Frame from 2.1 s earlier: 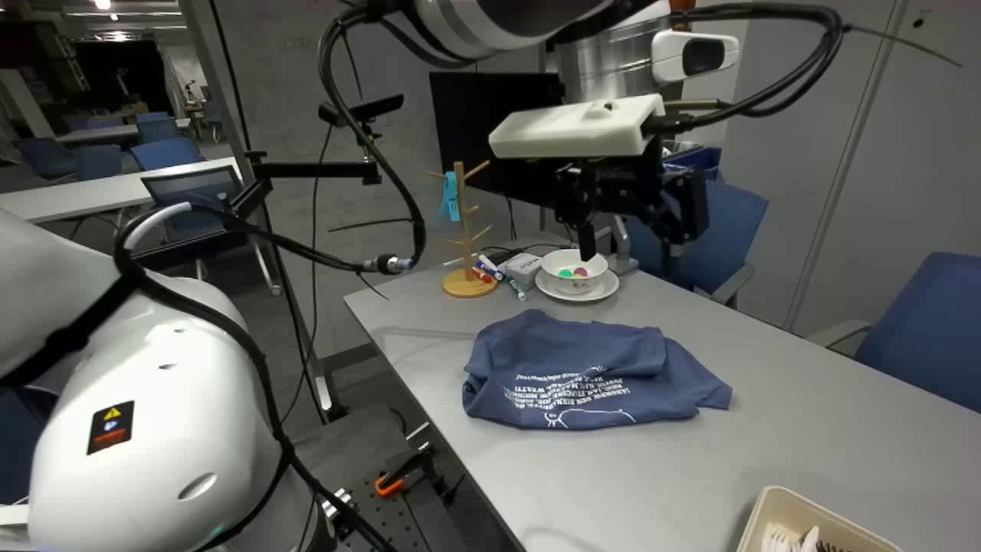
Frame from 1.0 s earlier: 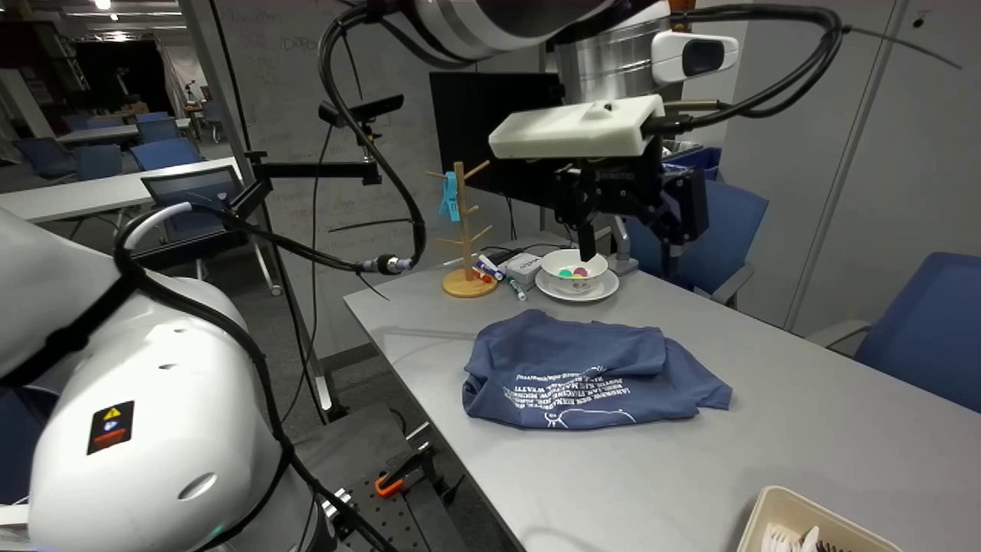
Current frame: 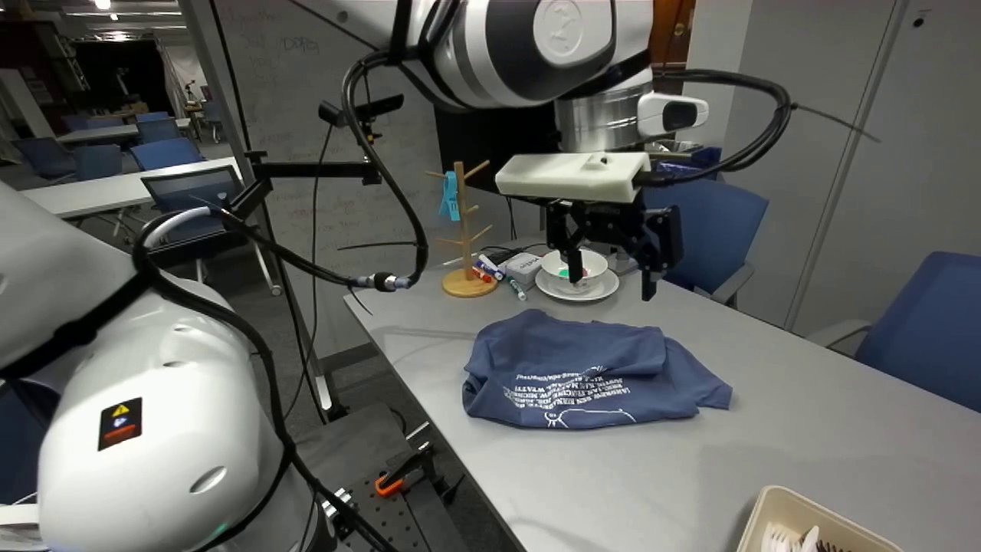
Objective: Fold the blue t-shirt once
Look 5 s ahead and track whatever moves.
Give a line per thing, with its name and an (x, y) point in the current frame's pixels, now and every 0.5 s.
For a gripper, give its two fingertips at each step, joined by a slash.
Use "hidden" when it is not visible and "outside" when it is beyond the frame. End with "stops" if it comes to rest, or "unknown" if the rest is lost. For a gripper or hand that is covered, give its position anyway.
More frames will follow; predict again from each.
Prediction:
blue t-shirt: (586, 374) (586, 374) (586, 374) (586, 374) (586, 374) (586, 374) (586, 374) (586, 374) (586, 374) (575, 375) (556, 377)
gripper: (648, 296)/(581, 282) (583, 298)/(530, 282) (523, 295)/(477, 279) (515, 298)/(470, 282) (502, 329)/(457, 317) (496, 354)/(452, 346) (495, 364)/(453, 359) (484, 376)/(445, 374) (516, 391)/(477, 389) (492, 395)/(470, 392) (460, 382)/(454, 381)

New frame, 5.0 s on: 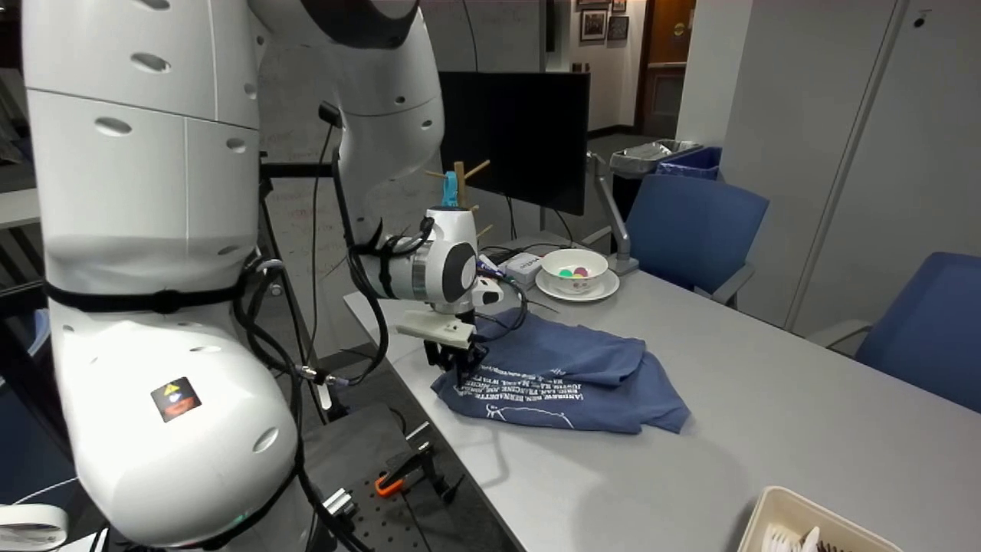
blue t-shirt: (556, 377) (569, 382) (595, 386) stops
gripper: (460, 382)/(454, 381) (484, 362)/(479, 359) (558, 355)/(551, 353) (596, 378)/(577, 373) (607, 367)/(565, 361) (601, 350)/(559, 346) (619, 353)/(576, 353) (637, 351)/(595, 357) (666, 331)/(627, 347) (669, 325)/(635, 343) (645, 343)/(611, 352)

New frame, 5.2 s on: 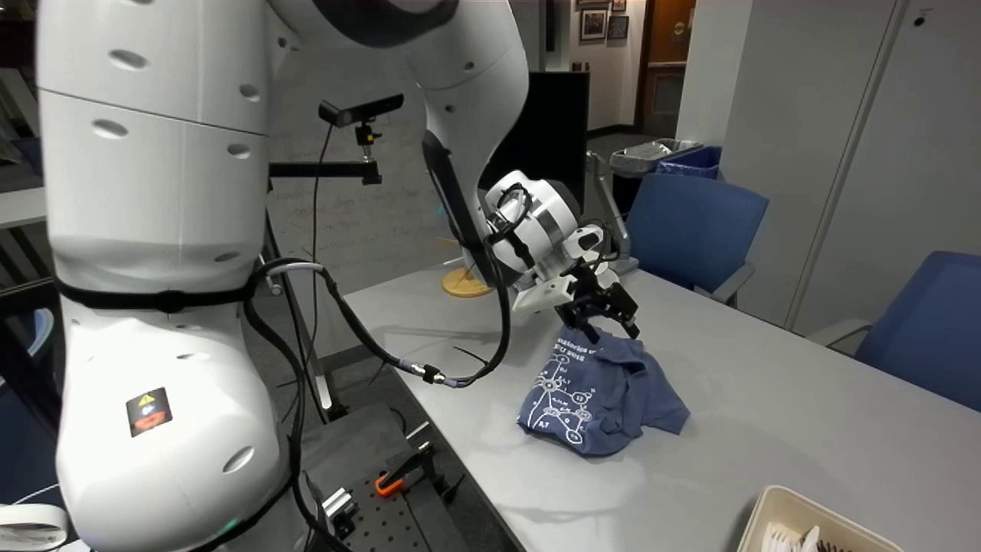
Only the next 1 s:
gripper: (634, 335)/(598, 341) (588, 333)/(548, 326) (543, 331)/(504, 316)

